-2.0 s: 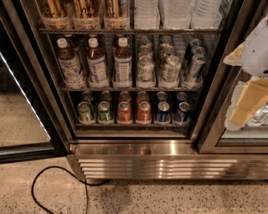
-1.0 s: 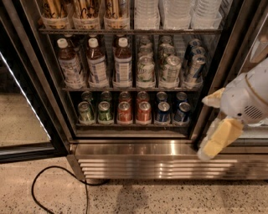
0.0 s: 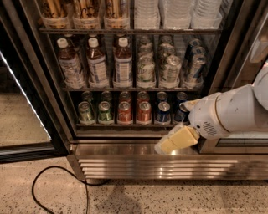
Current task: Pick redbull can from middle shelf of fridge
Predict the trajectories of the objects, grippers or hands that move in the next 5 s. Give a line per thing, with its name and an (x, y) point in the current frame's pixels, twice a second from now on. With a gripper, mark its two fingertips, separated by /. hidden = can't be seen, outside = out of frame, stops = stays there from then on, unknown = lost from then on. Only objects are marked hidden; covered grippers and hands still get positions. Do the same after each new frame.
robot gripper with yellow fingers: (157, 150)/(184, 104) (155, 132)/(184, 101) (158, 127)/(188, 98) (158, 127)/(191, 99) (157, 129)/(198, 106) (163, 126)/(213, 107) (184, 111)/(244, 96) (183, 111)/(243, 95) (174, 112)/(234, 95) (163, 113)/(222, 96) (152, 117)/(209, 100)

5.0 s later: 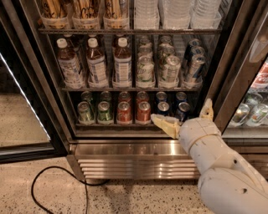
robot gripper with yellow fingers: (152, 117)/(209, 100) (149, 108)/(201, 98) (156, 97)/(193, 94) (163, 92)/(192, 90) (163, 91)/(195, 90) (160, 92)/(199, 91) (157, 94)/(204, 92) (156, 95)/(203, 94) (167, 93)/(192, 92) (176, 90)/(186, 90) (176, 88)/(189, 88)

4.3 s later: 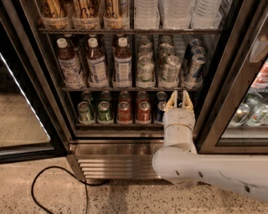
robot gripper with yellow fingers: (175, 91)/(185, 91) (176, 89)/(188, 89) (176, 87)/(191, 87) (178, 85)/(195, 86) (180, 84)/(199, 86) (181, 83)/(199, 84) (182, 82)/(200, 82) (184, 80)/(201, 80) (185, 79)/(200, 79) (183, 79)/(203, 78) (183, 74)/(205, 73)

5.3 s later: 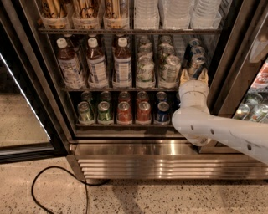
silver and blue Red Bull can: (195, 69) (194, 69) (194, 68) (194, 68) (196, 67) (198, 67) (200, 66) (206, 66) (219, 69) (232, 71) (238, 69)
robot gripper with yellow fingers: (185, 70)/(205, 69) (184, 69)/(204, 68) (184, 68)/(204, 67) (184, 67)/(204, 67) (185, 66)/(206, 67) (187, 64)/(208, 67) (187, 62)/(210, 67) (191, 62)/(216, 68) (201, 66)/(226, 70) (212, 69)/(236, 71) (216, 67)/(241, 69)

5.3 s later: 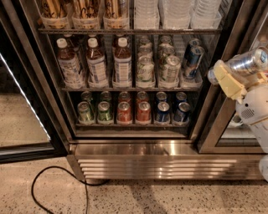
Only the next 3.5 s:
silver and blue Red Bull can: (240, 66) (247, 66) (255, 66) (254, 83) (243, 106) (219, 113) (188, 111) (177, 109)
robot gripper with yellow fingers: (217, 64)/(242, 66) (225, 64)/(248, 58) (233, 64)/(254, 51) (228, 87)/(247, 64) (209, 118)/(224, 87) (183, 127)/(193, 97) (162, 127)/(167, 99) (154, 126)/(157, 98)

